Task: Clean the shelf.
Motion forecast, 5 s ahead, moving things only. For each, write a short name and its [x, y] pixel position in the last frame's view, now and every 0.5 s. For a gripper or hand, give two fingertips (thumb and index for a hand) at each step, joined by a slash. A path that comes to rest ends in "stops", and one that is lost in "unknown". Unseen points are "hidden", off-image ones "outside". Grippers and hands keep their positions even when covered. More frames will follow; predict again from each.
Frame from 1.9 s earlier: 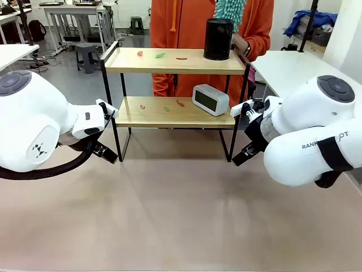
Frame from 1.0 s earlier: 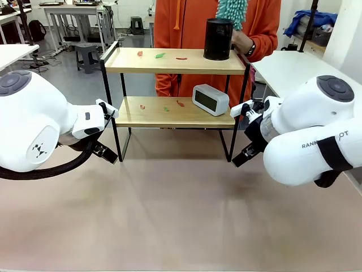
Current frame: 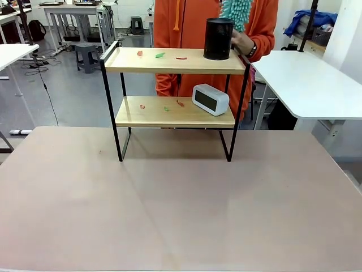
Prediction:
turquoise microfiber duster: [236, 15] [281, 44] [291, 83] [290, 82] [289, 81] [288, 80] [291, 81] [302, 82] [312, 84] [325, 114] [333, 123]
person's hand: [234, 30]/[230, 36] [248, 48]/[244, 53] [259, 65]/[253, 76] [258, 64]/[252, 75] [257, 63]/[251, 75] [256, 63]/[251, 74] [254, 73]/[250, 83] [247, 98]/[247, 107] [241, 123]/[244, 130] outside [231, 86]/[231, 94]
robot's right gripper: outside outside outside [333, 105]/[334, 74] [301, 109]/[301, 78] [297, 97]/[298, 86] [298, 93]/[298, 88] [297, 93]/[298, 89] [331, 95]/[331, 90] outside outside

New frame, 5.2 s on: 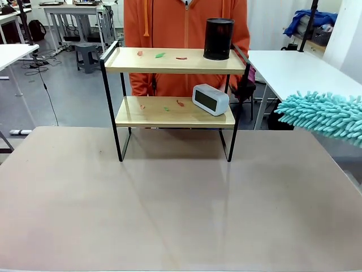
turquoise microfiber duster: [334, 119] [334, 119] [334, 119] [334, 119] [334, 118] [336, 111] [333, 92] [297, 123] [277, 140] [262, 130] [243, 115]
white digital clock: [210, 100] [210, 100] [211, 56] [211, 12] [212, 3] [218, 1] [225, 0] hidden hidden hidden [242, 0]
person's hand: [231, 86]/[231, 94] [214, 87]/[202, 97] [215, 49]/[205, 53] [216, 12]/[208, 9] [218, 4]/[209, 0] [227, 1]/[218, 0] [236, 0]/[226, 0] [246, 0]/[234, 0] [250, 0]/[239, 0] stops
robot's right gripper: outside outside outside outside outside outside outside outside [342, 174]/[341, 175] [297, 153]/[295, 154] [261, 134]/[258, 135]

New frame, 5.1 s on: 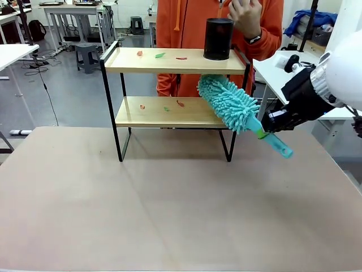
turquoise microfiber duster: [239, 112] [223, 112] [207, 111] [188, 112] [181, 125] [181, 136] [201, 128] [273, 88] [342, 73] [353, 79] [350, 89]
white digital clock: [242, 0] [242, 0] [243, 0] [243, 0] [241, 0] [239, 1] [236, 1] [236, 1] [236, 1] [226, 26] [215, 58]
orange paper scrap: [142, 107] [142, 107] [142, 107] [142, 107] hidden hidden [134, 158] stops
green paper scrap: [166, 109] [166, 109] [166, 109] [163, 109] [156, 143] [150, 176] stops
red paper scrap: [180, 103] [179, 103] [177, 104] [165, 105] [154, 138] [147, 171] stops
person's hand: [252, 0]/[240, 0] [252, 0]/[238, 0] [253, 0]/[236, 0] [253, 0]/[235, 0] [251, 0]/[234, 0] [249, 0]/[231, 0] [247, 0]/[228, 1] [247, 0]/[227, 1] [245, 0]/[227, 0] [240, 11]/[226, 12] [235, 24]/[225, 27]
robot's right gripper: [261, 135]/[258, 136] [253, 133]/[250, 133] [223, 133]/[219, 133] [205, 135]/[202, 135] [198, 141]/[196, 142] [229, 152]/[228, 153] [252, 152]/[252, 153] [299, 132]/[300, 132] outside [353, 136]/[353, 132] outside

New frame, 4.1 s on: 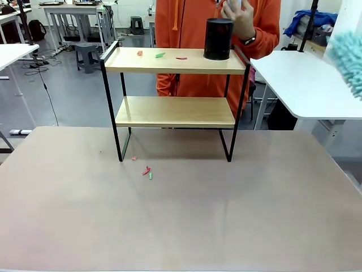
turquoise microfiber duster: [355, 71] [352, 81] [349, 91] [346, 101] [346, 101] [346, 101] [292, 71] [239, 41] [238, 36] [221, 46] [214, 49]
white digital clock: [235, 1] [224, 32] [213, 64] [202, 95] stops
black pen holder: [218, 39] [218, 39] [218, 39] [218, 39] [222, 22] [225, 5] hidden hidden hidden [210, 2] [223, 4]
person's hand: [244, 0]/[227, 0] [239, 14]/[226, 15] [234, 27]/[225, 30] [229, 41]/[224, 45] [231, 20]/[221, 23] [233, 0]/[218, 0] outside outside outside [221, 0]/[206, 0] [235, 0]/[219, 0]
robot's right gripper: outside [360, 132]/[360, 129] outside outside outside outside [315, 66]/[314, 63] [265, 72]/[263, 69] [264, 66]/[262, 64] [246, 69]/[243, 68] [242, 70]/[239, 69]

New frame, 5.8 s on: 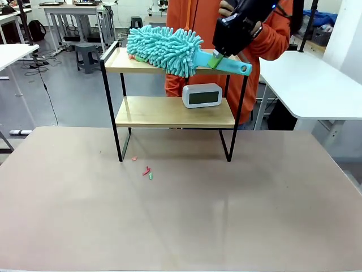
turquoise microfiber duster: [181, 54] [193, 50] [237, 37] [294, 53] [333, 101] [334, 92] [334, 92] [336, 85] [338, 49] [310, 25] [278, 80]
black pen holder: [232, 6] [231, 5] [230, 5] hidden [223, 7] [218, 23] [213, 40] stops
orange paper scrap: [131, 57] [127, 119] [137, 179] stops
green paper scrap: [140, 59] [135, 124] [139, 184] stops
red paper scrap: hidden [146, 129] [145, 175] stops
person's hand: [240, 3]/[221, 3] [240, 0]/[221, 0] [240, 0]/[222, 0] outside [233, 2]/[220, 2] [230, 12]/[226, 11] [228, 26]/[225, 30] [235, 44]/[237, 39] [244, 127]/[249, 133] [239, 126]/[243, 133] outside
robot's left gripper: outside outside outside outside outside outside outside outside [13, 34]/[19, 61] [52, 41]/[63, 68] [56, 47]/[67, 73]
robot's right gripper: [214, 68]/[211, 67] [252, 64]/[252, 61] [284, 61]/[285, 58] outside [361, 140]/outside outside outside outside outside outside outside

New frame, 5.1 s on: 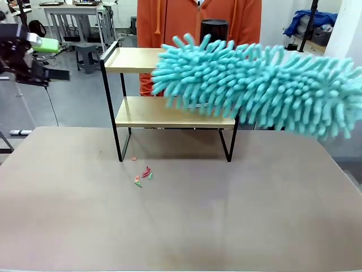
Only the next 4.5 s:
turquoise microfiber duster: [271, 91] [255, 113] [238, 136] [233, 144] [234, 143] [236, 142] [236, 142] [236, 143] [209, 123] hidden
robot's left gripper: [63, 50]/[74, 76] [103, 80]/[114, 103] [119, 122]/[138, 144] [133, 158]/[150, 173] [155, 155]/[159, 159] [159, 153]/[160, 153] [160, 148]/[162, 151] [160, 150]/[163, 152] [136, 131]/[139, 135] [9, 39]/[20, 47]
robot's right gripper: outside [341, 140]/[347, 138] [330, 146]/[336, 144] [333, 143]/[339, 142] [334, 146]/[340, 144] [335, 146]/[341, 144] [332, 148]/[345, 144] [327, 126]/[357, 110] [340, 123]/[352, 97] [343, 148]/[346, 122]

